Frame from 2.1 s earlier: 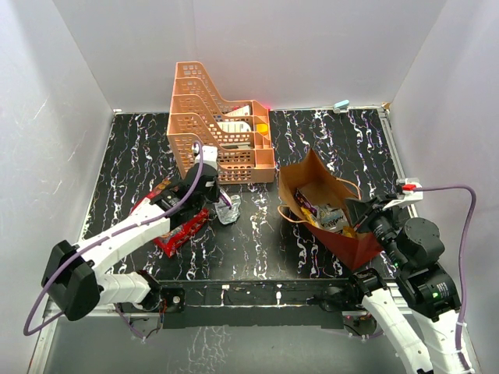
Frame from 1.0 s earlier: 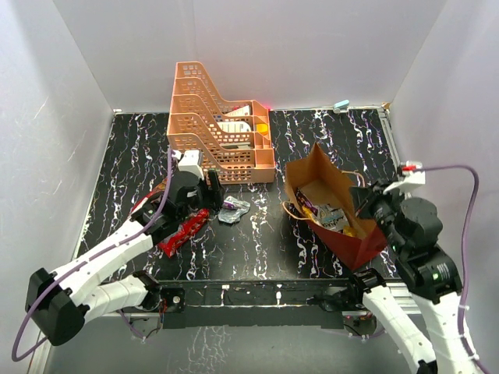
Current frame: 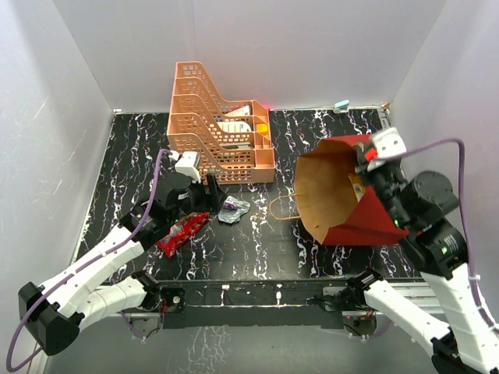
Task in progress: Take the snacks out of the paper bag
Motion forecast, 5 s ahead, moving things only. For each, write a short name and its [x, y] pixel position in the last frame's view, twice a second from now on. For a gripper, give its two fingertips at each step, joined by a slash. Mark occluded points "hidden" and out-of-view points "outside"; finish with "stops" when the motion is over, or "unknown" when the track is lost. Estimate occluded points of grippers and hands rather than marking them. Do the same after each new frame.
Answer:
red paper bag: [347, 192] [324, 222] [324, 231] stops
yellow snack bar: [357, 188] [320, 227] [315, 241] [315, 241] hidden [313, 238] [314, 242] [311, 246] [255, 221] [217, 208] [215, 220]
left gripper: [225, 197]/[211, 195] [249, 223]/[236, 213] [283, 268]/[272, 243] [309, 258]/[288, 244] [325, 243]/[302, 234] [326, 237]/[310, 227] [320, 242]/[310, 235] [310, 247]/[304, 242] [253, 228]/[248, 225] [217, 216]/[211, 214] [221, 218]/[211, 216]
right gripper: [356, 147]/[359, 152] [328, 188]/[331, 192] [339, 198]/[341, 202] [340, 195]/[343, 199] [339, 194]/[341, 198] [337, 194]/[339, 198] [339, 193]/[341, 196] [342, 192]/[344, 196] [342, 195]/[344, 198] stops

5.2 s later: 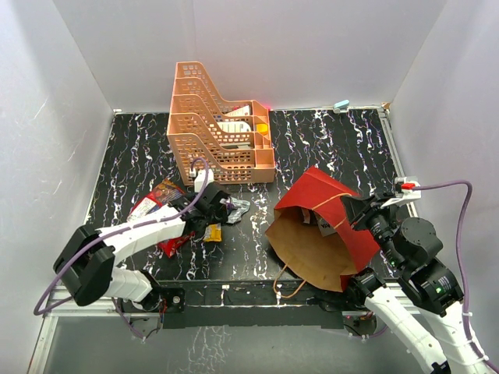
brown chocolate packet: [307, 216] [307, 216] [307, 216] [307, 216] hidden hidden hidden [309, 236] [278, 230] hidden [217, 199]
left gripper: [223, 219]/[211, 217] [253, 228]/[239, 216] [297, 251]/[276, 226] [317, 242]/[291, 230] [317, 219]/[292, 219] [324, 222]/[304, 212] [320, 222]/[310, 215] [315, 238]/[308, 233] [274, 236]/[268, 232] [222, 234]/[216, 231] [224, 208]/[217, 205]

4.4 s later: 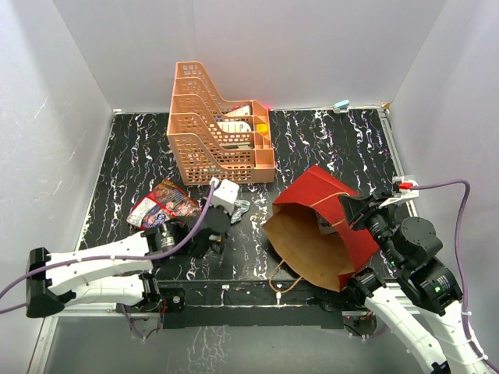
left gripper: [222, 238]/[216, 235] [223, 211]/[217, 208] [230, 204]/[213, 201] [251, 219]/[235, 209] [288, 267]/[259, 233] [301, 250]/[275, 240] [315, 238]/[297, 228] [318, 245]/[305, 227] [322, 238]/[309, 221] [325, 231]/[312, 216] [326, 229]/[314, 215]

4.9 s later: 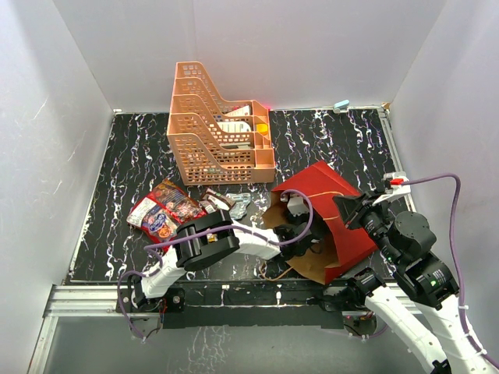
red paper bag: [320, 223] [329, 221] [330, 223] [321, 231] [319, 237] [319, 238] [321, 238] [321, 238] [317, 238] [314, 236] [315, 231]
left gripper: [326, 230]/[313, 215] [331, 226]/[319, 212] [332, 230]/[322, 213] [324, 242]/[314, 226] [311, 239]/[290, 232] [320, 229]/[300, 231] [326, 230]/[309, 223] [328, 231]/[313, 221] [327, 230]/[314, 220] [318, 231]/[310, 223] [301, 231]/[295, 225]
right gripper: [334, 196]/[336, 200] [334, 198]/[337, 201] [334, 193]/[336, 197] [330, 201]/[332, 205] [331, 206]/[333, 210] [331, 206]/[334, 210] [331, 206]/[334, 210] [331, 206]/[333, 210] [331, 205]/[334, 209] [333, 204]/[335, 208] [339, 204]/[342, 207]

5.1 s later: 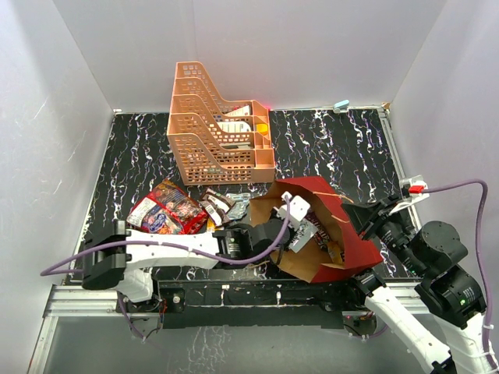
red paper bag: [316, 230] [318, 228] [333, 218] [329, 218] [319, 234] [322, 237] [324, 237] [329, 236] [329, 236] [327, 240] [317, 222]
white and blue snack pouch: [302, 235] [273, 211] [238, 216] [211, 227] [204, 233] hidden [203, 234] [203, 234] [203, 234] [203, 234] hidden
purple M&M's packet: [317, 230] [316, 231] [337, 216] [352, 206] [315, 231] [318, 229] [321, 230] [326, 233] [325, 235] [319, 239] hidden
yellow M&M's packet: [336, 252] [337, 252] hidden hidden hidden hidden hidden [359, 245] [352, 242] [346, 246] hidden
left gripper: [296, 231]/[290, 225] [265, 210]/[261, 204] [238, 214]/[233, 210] [220, 221]/[212, 218] [225, 214]/[207, 214] [262, 237]/[243, 221] [290, 270]/[272, 243] [289, 278]/[279, 248] [290, 281]/[284, 250] [320, 262]/[303, 249] [329, 234]/[308, 229]
right gripper: [342, 203]/[344, 207] [352, 197]/[354, 200] [355, 171]/[357, 175] [328, 179]/[330, 183] [321, 210]/[323, 213] [338, 209]/[340, 212] [331, 212]/[333, 215] [357, 219]/[359, 223] [349, 209]/[351, 213] [342, 202]/[344, 206] [335, 204]/[338, 208]

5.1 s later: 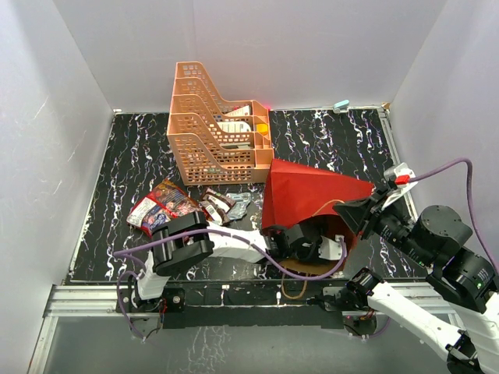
red paper bag: [313, 215] [324, 237] [324, 237] [323, 236] [323, 235] [322, 234] [321, 232] [327, 229] [335, 225] stops
purple M&M's packet: hidden [327, 245] hidden hidden hidden hidden [313, 254] [290, 236] hidden hidden [203, 229]
left gripper: [327, 227]/[308, 221] [338, 248]/[317, 230] [335, 242]/[315, 227] [336, 234]/[319, 222] [336, 233]/[322, 221] [329, 237]/[321, 229] [316, 253]/[311, 249] [288, 238]/[284, 233] [233, 219]/[228, 215] [219, 218]/[207, 216] [229, 208]/[207, 208]
right gripper: [333, 206]/[335, 210] [339, 199]/[341, 203] [333, 200]/[336, 204] [333, 201]/[335, 205] [335, 202]/[337, 206] [336, 201]/[339, 205] [342, 200]/[344, 204] [345, 200]/[347, 204] [354, 200]/[356, 204] [344, 197]/[346, 201] [326, 191]/[328, 195]

